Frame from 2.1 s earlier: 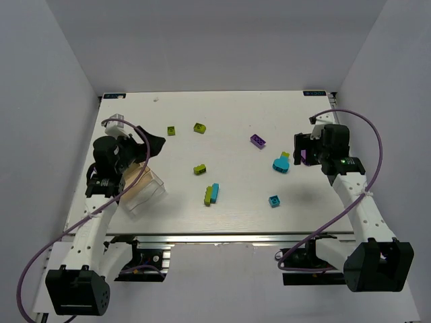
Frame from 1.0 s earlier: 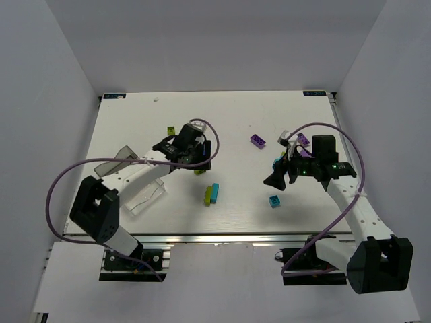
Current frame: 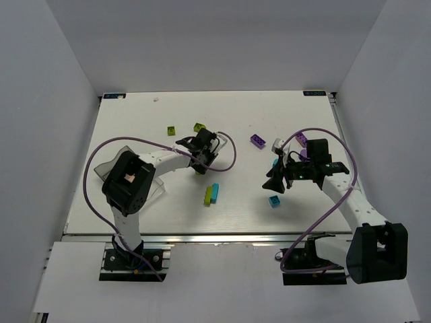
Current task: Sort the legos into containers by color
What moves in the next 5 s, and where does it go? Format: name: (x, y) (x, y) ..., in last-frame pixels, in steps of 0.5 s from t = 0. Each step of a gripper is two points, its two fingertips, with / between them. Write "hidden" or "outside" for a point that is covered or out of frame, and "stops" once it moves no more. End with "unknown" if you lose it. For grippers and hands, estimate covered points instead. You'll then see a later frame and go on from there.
lime green curved brick: (199, 170) hidden hidden hidden (125, 164) (125, 164) (125, 164) hidden hidden hidden (125, 164)
lime green wide brick: (199, 128) (199, 128) (199, 128) (199, 128) (199, 128) (199, 128) (199, 128) (199, 128) (199, 128) (197, 130) (176, 142)
robot's left gripper: (199, 167)/(203, 170) (195, 154)/(201, 156) (124, 153)/(131, 152) (118, 154)/(124, 153) (114, 153)/(130, 151) (127, 138)/(141, 132) (132, 150)/(146, 143) (133, 159)/(147, 151) (134, 158)/(148, 149) (133, 153)/(146, 145) (128, 145)/(143, 137)
robot's right gripper: (262, 185)/(266, 175) (262, 181)/(263, 180) (253, 183)/(253, 183) (252, 184)/(252, 183) (252, 186)/(253, 180) (232, 159)/(242, 145) (204, 136)/(216, 125) (199, 135)/(210, 124) (196, 134)/(204, 124) (197, 133)/(200, 128) (174, 136)/(176, 130)

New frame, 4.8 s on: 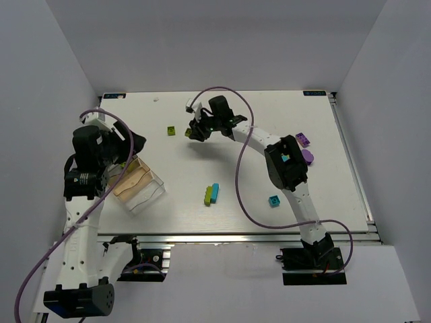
lime green wide brick: (191, 133) (151, 155) hidden hidden hidden hidden (130, 159) (130, 159) (130, 159) hidden hidden
robot's left gripper: (129, 146)/(144, 138) (123, 141)/(139, 133) (107, 142)/(125, 133) (108, 150)/(126, 141) (108, 154)/(127, 144) (109, 155)/(128, 146) (131, 141)/(138, 137) (160, 142)/(175, 136) (160, 135)/(175, 132) (166, 133)/(178, 131) (166, 131)/(173, 130)
robot's right gripper: (189, 137)/(192, 132) (153, 157)/(153, 150) (136, 162)/(138, 155) (120, 159)/(124, 153) (123, 157)/(127, 151) (120, 159)/(127, 147) (162, 134)/(166, 125) (226, 145)/(232, 136) (245, 147)/(250, 140) (246, 150)/(251, 144) (246, 151)/(251, 145)

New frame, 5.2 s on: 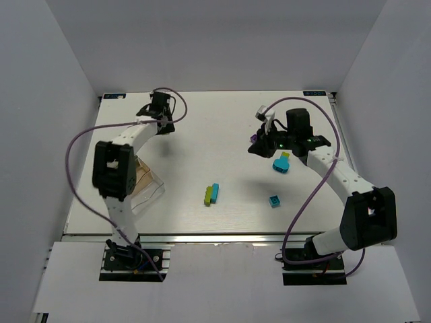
robot's left gripper: (161, 131)/(169, 130) (116, 155)/(123, 151) (117, 163)/(124, 158) (118, 158)/(128, 150) (151, 145)/(157, 140) (183, 175)/(196, 172) (197, 197)/(211, 198) (202, 197)/(215, 201) (200, 198)/(215, 202) (203, 194)/(220, 199) (206, 193)/(216, 197)
robot's right gripper: (248, 150)/(249, 149) (247, 158)/(249, 156) (244, 162)/(246, 158) (245, 164)/(248, 158) (243, 166)/(247, 160) (244, 167)/(253, 157) (244, 165)/(254, 156) (244, 164)/(254, 156) (244, 165)/(254, 156) (244, 165)/(253, 157) (242, 164)/(251, 159)

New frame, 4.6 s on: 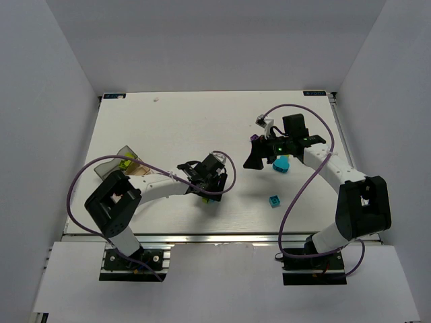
long lime green brick: (207, 194) hidden hidden hidden hidden (228, 164) (228, 164) (226, 164) (224, 166) (222, 167) (209, 163)
long teal brick: (214, 192) (220, 185) (225, 177) (228, 172) (228, 170) (235, 160) (235, 160) (233, 160) (231, 161) (229, 163) (227, 166)
robot's left gripper: (204, 193)/(219, 198) (206, 193)/(216, 197) (216, 179)/(226, 182) (220, 176)/(230, 179) (220, 175)/(230, 178) (211, 163)/(228, 165) (215, 160)/(222, 158) (218, 164)/(223, 163) (221, 169)/(226, 168) (224, 169)/(226, 169) (205, 162)/(209, 161)
robot's right gripper: (244, 165)/(253, 157) (240, 162)/(250, 159) (229, 165)/(237, 168) (228, 167)/(235, 171) (228, 168)/(231, 170) (229, 162)/(231, 163) (237, 156)/(235, 154) (234, 158)/(232, 156) (232, 158)/(229, 156) (232, 158)/(230, 156) (231, 164)/(230, 163)

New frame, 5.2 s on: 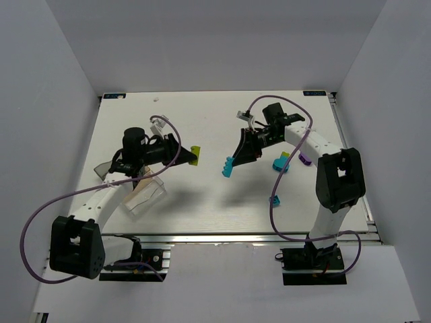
long lime green brick: (194, 155) (131, 143) (121, 160) (120, 161) (113, 171) (110, 174) (110, 174) (110, 174) (110, 174) (110, 174) hidden
long teal brick: (228, 167) (230, 163) (231, 163) (231, 164) (230, 165) (212, 158) (181, 148) (149, 157) (135, 167) (125, 184) (124, 186)
robot's left gripper: (192, 157)/(196, 156) (125, 147)/(133, 143) (112, 158)/(120, 156) (112, 159)/(120, 158) (106, 153)/(121, 150) (117, 141)/(129, 135) (114, 138)/(132, 125) (99, 140)/(118, 123) (99, 142)/(119, 126) (124, 141)/(138, 128) (165, 134)/(173, 129)
robot's right gripper: (231, 164)/(230, 162) (233, 161)/(233, 158) (233, 161)/(235, 158) (233, 161)/(235, 158) (232, 162)/(234, 159) (223, 162)/(225, 156) (182, 150)/(184, 143) (140, 162)/(143, 156) (138, 167)/(142, 159) (157, 164)/(162, 148) (236, 148)/(241, 142)

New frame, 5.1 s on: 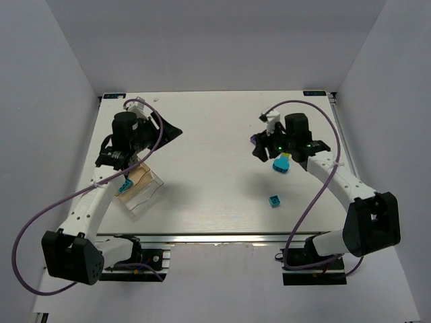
rounded teal brick: (281, 165) (281, 165) (281, 165) (279, 162) (273, 153) (251, 135) (242, 135) (240, 136) (239, 138) (239, 137) (235, 142)
small lime green narrow brick: (285, 155) (285, 155) (285, 155) (285, 155) hidden (251, 123) (243, 123) (239, 124) (238, 126) (238, 126) (234, 130)
robot's left gripper: (170, 137)/(181, 131) (176, 138)/(189, 132) (174, 138)/(187, 131) (173, 139)/(187, 131) (187, 148)/(200, 141) (215, 149)/(229, 147) (224, 141)/(240, 141) (228, 140)/(244, 140) (232, 142)/(243, 142) (236, 142)/(242, 142) (233, 146)/(239, 146)
robot's right gripper: (253, 153)/(263, 145) (280, 151)/(295, 155) (278, 154)/(292, 161) (281, 156)/(289, 159) (271, 143)/(277, 145) (250, 123)/(254, 125) (241, 124)/(245, 127) (238, 127)/(242, 130) (238, 126)/(243, 129) (237, 128)/(241, 129) (235, 132)/(247, 130)

